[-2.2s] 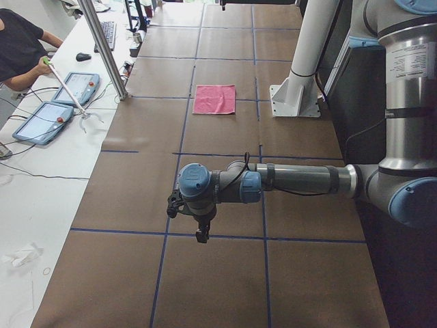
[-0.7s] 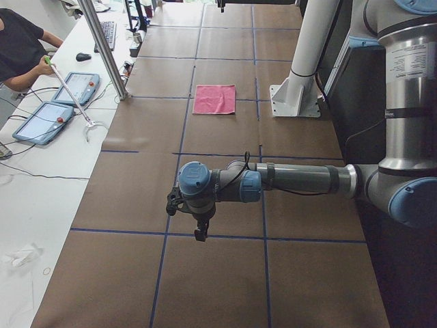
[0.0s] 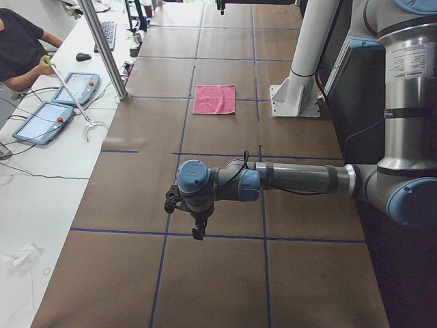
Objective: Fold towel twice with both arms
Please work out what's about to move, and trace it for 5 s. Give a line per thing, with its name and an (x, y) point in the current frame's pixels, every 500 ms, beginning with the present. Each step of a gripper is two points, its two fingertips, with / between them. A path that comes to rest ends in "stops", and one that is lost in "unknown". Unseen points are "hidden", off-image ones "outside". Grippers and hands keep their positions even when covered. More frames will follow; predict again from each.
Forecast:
robot's left gripper: (202, 234)/(209, 211) (202, 233)/(209, 210) (201, 232)/(208, 209) (200, 230)/(207, 206) (200, 230)/(207, 206) (201, 230)/(208, 207) (201, 231)/(208, 207) (201, 228)/(207, 204) (202, 195)/(203, 174) (207, 151)/(202, 135) (225, 126)/(218, 113)
robot's right gripper: (223, 16)/(219, 12) (221, 25)/(219, 20) (221, 42)/(222, 38) (228, 69)/(231, 63) (229, 80)/(233, 75) (230, 87)/(235, 81) (232, 89)/(235, 85) (234, 88)/(234, 87) (234, 86)/(234, 86) stops

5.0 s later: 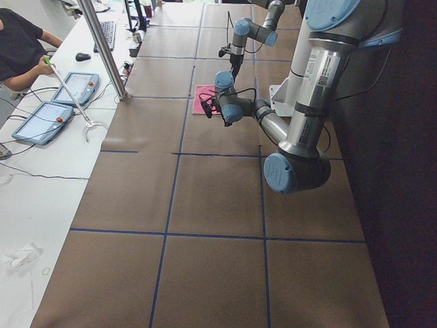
robot's left gripper: (225, 126)/(218, 113) (238, 115)/(231, 104) (240, 116)/(233, 106) (237, 115)/(232, 106) (237, 115)/(232, 107) (234, 112)/(234, 111) (234, 106)/(234, 106) (235, 99)/(235, 99) (224, 96)/(224, 96) (214, 100)/(214, 100) (210, 102)/(210, 102)
robot's right gripper: (233, 83)/(233, 83) (233, 83)/(233, 83) (233, 83)/(233, 83) (234, 83)/(234, 83) (234, 83)/(234, 83) (234, 83)/(234, 83) (235, 83)/(235, 83) (241, 77)/(241, 77) (231, 74)/(231, 74) (217, 76)/(217, 76) (212, 77)/(212, 77)

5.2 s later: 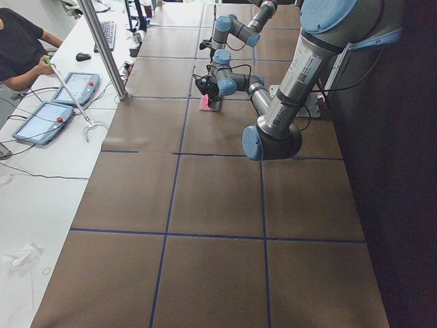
robot's left gripper: (208, 104)/(207, 103) (204, 109)/(198, 100) (210, 106)/(204, 97) (217, 110)/(210, 101) (220, 112)/(213, 104) (220, 112)/(214, 105) (217, 108)/(217, 108) (217, 107)/(217, 106) (219, 97)/(219, 96) (224, 87)/(224, 86) (220, 83)/(219, 83)
robot's right gripper: (211, 78)/(211, 77) (207, 78)/(210, 76) (207, 71)/(214, 67) (205, 63)/(214, 59) (206, 62)/(214, 58) (206, 63)/(214, 58) (206, 63)/(215, 59) (206, 63)/(214, 58) (205, 59)/(213, 55) (204, 53)/(212, 49) (204, 52)/(213, 49)

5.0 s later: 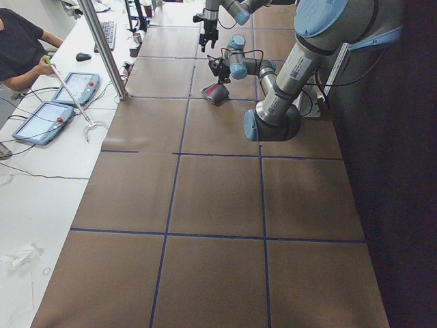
robot's left gripper: (220, 83)/(219, 83) (215, 79)/(215, 79) (215, 80)/(213, 76) (216, 78)/(210, 66) (213, 84)/(209, 70) (207, 110)/(206, 95) (201, 153)/(205, 137) (194, 201)/(203, 183) (208, 227)/(215, 203) (210, 235)/(215, 210) (208, 242)/(214, 217)
robot's right gripper: (204, 52)/(213, 49) (204, 52)/(213, 49) (205, 51)/(214, 48) (206, 49)/(215, 46) (207, 39)/(214, 36) (211, 28)/(215, 23) (216, 19)/(217, 14) (220, 13)/(219, 8) (223, 9)/(222, 5) (226, 7)/(225, 2) (231, 7)/(229, 3)

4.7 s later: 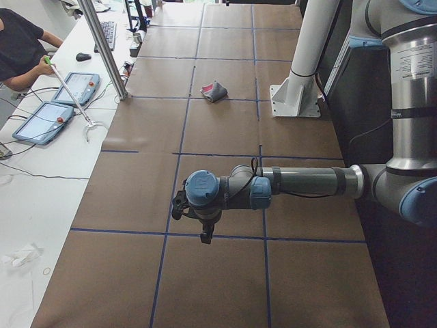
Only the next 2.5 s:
robot's left gripper: (210, 237)/(215, 212) (206, 244)/(212, 219) (206, 239)/(211, 215) (203, 233)/(209, 208) (200, 231)/(206, 207) (200, 230)/(206, 206)

